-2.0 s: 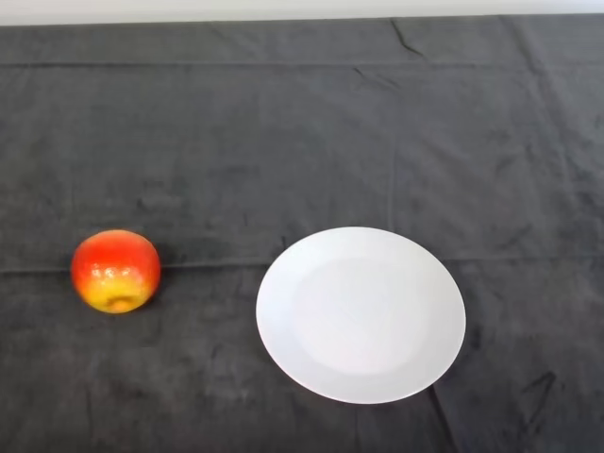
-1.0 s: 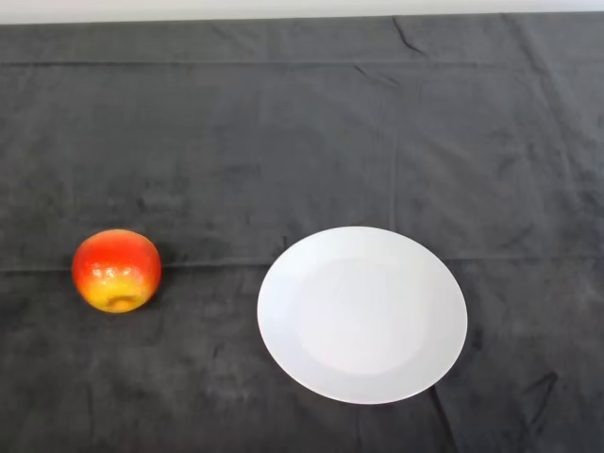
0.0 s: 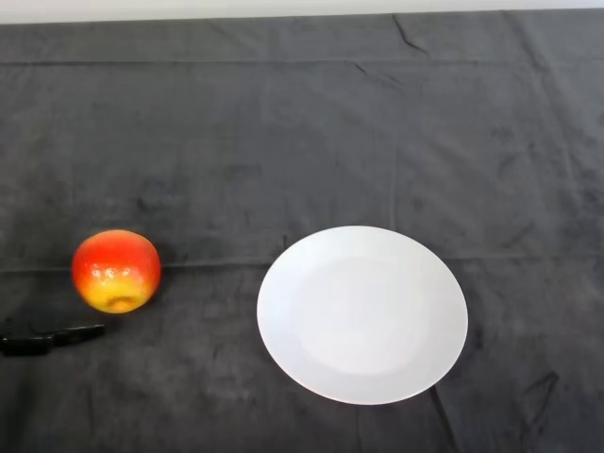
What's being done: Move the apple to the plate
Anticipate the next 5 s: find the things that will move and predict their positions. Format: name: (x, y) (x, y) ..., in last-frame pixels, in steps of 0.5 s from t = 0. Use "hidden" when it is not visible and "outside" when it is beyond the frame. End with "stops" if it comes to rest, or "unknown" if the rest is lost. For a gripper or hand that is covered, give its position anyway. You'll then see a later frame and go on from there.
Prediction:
red and yellow apple: (116, 271) (116, 271) (126, 271) (150, 280) (155, 274) (204, 234) (261, 252) (312, 283) (341, 305) (348, 304) (340, 298)
robot's left hand: (34, 259) (95, 261) (134, 270) (178, 282) (183, 288) (231, 253) (289, 271) (336, 304) (364, 328) (372, 299) (356, 281)

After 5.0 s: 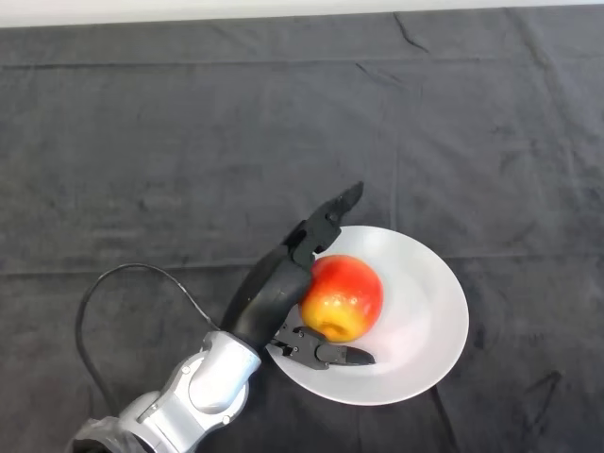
red and yellow apple: (340, 298) (326, 293) (326, 306) (330, 300) (329, 298) (327, 306) stops
robot's left hand: (356, 281) (304, 264) (244, 234) (170, 212) (68, 200) outside outside outside outside outside outside

